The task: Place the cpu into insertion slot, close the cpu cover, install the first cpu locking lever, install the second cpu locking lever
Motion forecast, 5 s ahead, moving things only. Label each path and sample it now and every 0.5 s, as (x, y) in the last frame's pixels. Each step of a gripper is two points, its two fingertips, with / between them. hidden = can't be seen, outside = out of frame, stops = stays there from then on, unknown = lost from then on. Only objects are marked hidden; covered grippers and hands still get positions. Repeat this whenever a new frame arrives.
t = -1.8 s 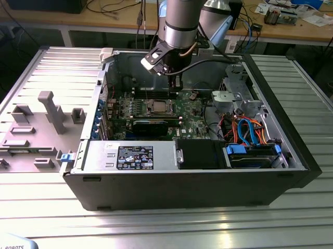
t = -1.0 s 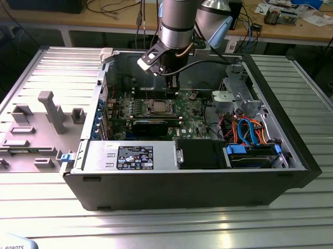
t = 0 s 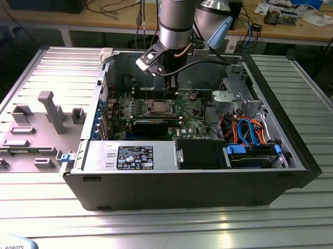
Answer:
gripper: (168, 97)/(168, 97) (167, 98)/(167, 97) (162, 100)/(162, 100) (156, 102)/(156, 102) (154, 104)/(154, 104) (153, 104)/(153, 104) (152, 106)/(152, 105) (152, 107)/(152, 107) (152, 105)/(152, 105) (155, 105)/(155, 105) (160, 105)/(160, 105)

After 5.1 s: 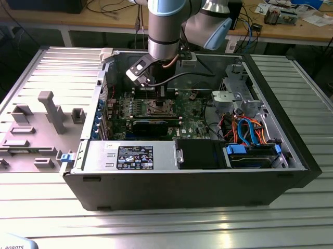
gripper: (160, 105)/(160, 105) (160, 105)/(160, 105) (160, 105)/(160, 105) (160, 105)/(160, 105) (160, 103)/(160, 103) (160, 101)/(160, 101) (160, 100)/(160, 99) (161, 99)/(161, 99) (161, 97)/(161, 97) (161, 94)/(161, 94) (161, 94)/(161, 94)

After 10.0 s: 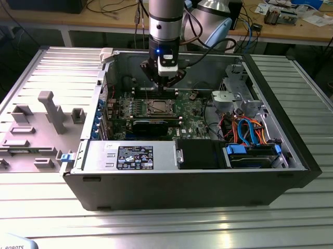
gripper: (162, 94)/(162, 94) (162, 94)/(162, 94) (162, 95)/(162, 95) (162, 95)/(162, 95) (163, 95)/(162, 95) (163, 95)/(162, 95) (161, 95)/(161, 95) (158, 95)/(158, 95) (154, 95)/(154, 95) (148, 94)/(148, 94) (143, 94)/(143, 94)

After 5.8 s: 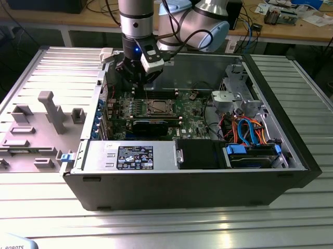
thin metal cpu locking lever: (146, 91) (146, 91) (146, 91) (146, 91) (146, 91) (146, 91) (146, 91) (146, 91) (148, 90) (150, 91) (152, 92)
gripper: (142, 93)/(141, 93) (142, 92)/(141, 92) (142, 90)/(141, 90) (141, 89)/(141, 89) (141, 89)/(141, 89) (141, 89)/(141, 89) (141, 88)/(141, 88) (142, 88)/(141, 88) (145, 88)/(145, 88) (149, 88)/(149, 88) (152, 88)/(152, 88)

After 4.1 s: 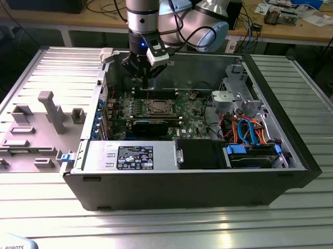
thin metal cpu locking lever: (148, 90) (150, 91) (153, 92) (155, 93) stops
gripper: (146, 88)/(146, 88) (150, 88)/(150, 88) (152, 88)/(152, 88) (153, 89)/(153, 89) (154, 91)/(154, 91) stops

